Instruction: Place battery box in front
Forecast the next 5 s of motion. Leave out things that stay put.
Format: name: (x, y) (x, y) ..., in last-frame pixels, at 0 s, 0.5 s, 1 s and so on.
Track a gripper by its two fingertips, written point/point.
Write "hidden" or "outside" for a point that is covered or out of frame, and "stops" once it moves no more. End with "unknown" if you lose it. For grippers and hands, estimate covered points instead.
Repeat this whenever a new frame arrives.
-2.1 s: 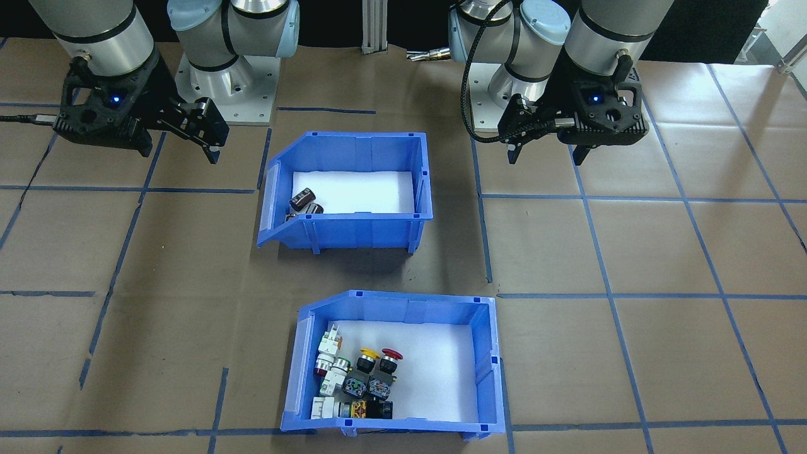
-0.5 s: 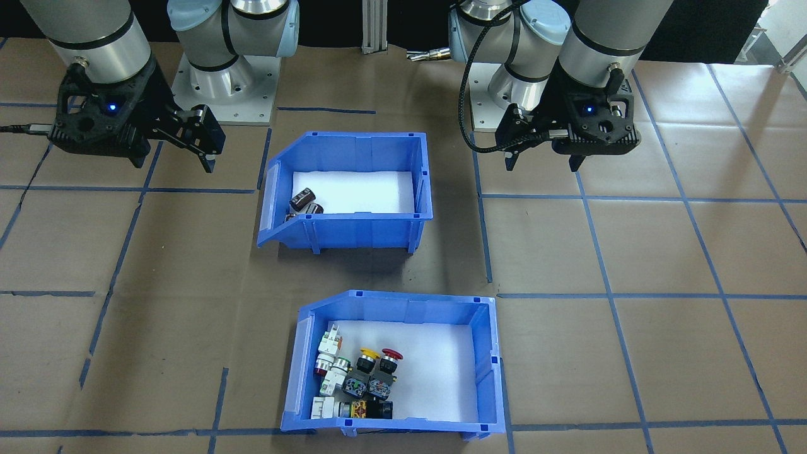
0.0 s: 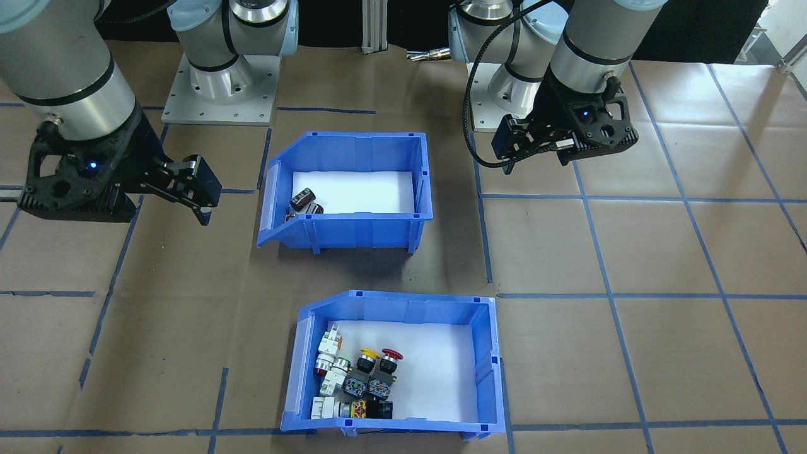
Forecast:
blue bin with black batteries: (347, 192) (347, 192) (347, 192) (347, 192) (347, 192) (347, 192) (347, 192) (347, 192) (347, 192) (347, 192) (379, 225)
blue bin with push buttons: (395, 363) (395, 363) (395, 363) (395, 363) (395, 363) (395, 363) (395, 363) (379, 363) (342, 362) (306, 361) (233, 339)
robot's left gripper: (560, 161)/(508, 169) (537, 144)/(490, 161) (483, 106)/(453, 134) (433, 81)/(420, 116) (393, 81)/(389, 119) (376, 101)/(375, 138) (372, 107)/(370, 143) (368, 110)/(366, 146) (368, 117)/(366, 151) (363, 146)/(363, 146) (371, 163)/(371, 163)
robot's right gripper: (206, 220)/(135, 217) (283, 241)/(208, 258) (354, 248)/(304, 293) (390, 254)/(376, 311) (408, 266)/(407, 321) (427, 268)/(428, 318) (427, 283)/(427, 315) (425, 305)/(425, 306) (407, 306)/(407, 306) (338, 294)/(338, 294) (227, 276)/(227, 276)

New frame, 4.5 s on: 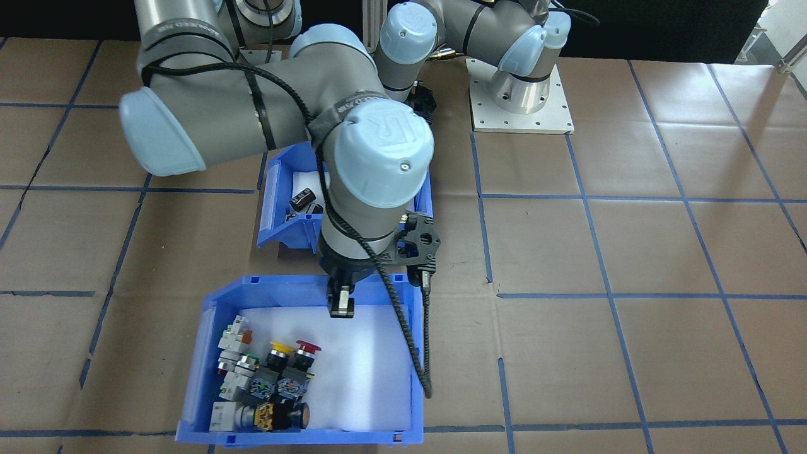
blue bin with black batteries: (347, 192) (379, 226) (412, 260) (430, 293) (406, 324) (382, 354) (364, 377) stops
blue bin with push buttons: (305, 361) (231, 338) (157, 315) (104, 294) (113, 278) (121, 261) (133, 239) (157, 207) (195, 197) (245, 201) (296, 205)
robot's left gripper: (362, 147)/(362, 147) (372, 164)/(372, 164) (430, 199)/(430, 199) (446, 246)/(446, 246) (396, 303)/(396, 303) (368, 304)/(364, 336) (379, 302)/(377, 335) (425, 262)/(412, 309) (514, 201)/(471, 230) (556, 168)/(497, 173) (559, 152)/(499, 150)
robot's right gripper: (336, 294)/(336, 294) (224, 275)/(224, 275) (135, 249)/(135, 249) (116, 238)/(116, 238) (124, 225)/(124, 225) (135, 212)/(135, 212) (145, 191)/(145, 191) (166, 160)/(166, 160) (209, 149)/(209, 149) (254, 147)/(254, 147) (313, 158)/(313, 158)

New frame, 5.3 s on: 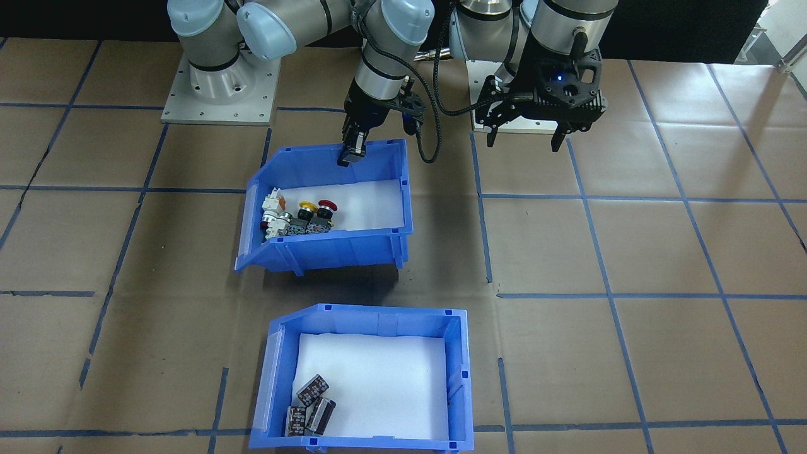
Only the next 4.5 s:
robot's left gripper: (552, 147)/(492, 143) (553, 142)/(494, 138) (550, 140)/(491, 137) (552, 142)/(494, 140) (564, 145)/(507, 145) stops
robot's right gripper: (341, 162)/(341, 162) (341, 165)/(341, 166) (343, 146)/(343, 178) (336, 144)/(332, 175) (305, 137)/(286, 166) (255, 139)/(211, 167) (205, 144)/(139, 163) (193, 172)/(123, 174) (205, 185)/(140, 179) (210, 187)/(148, 179)

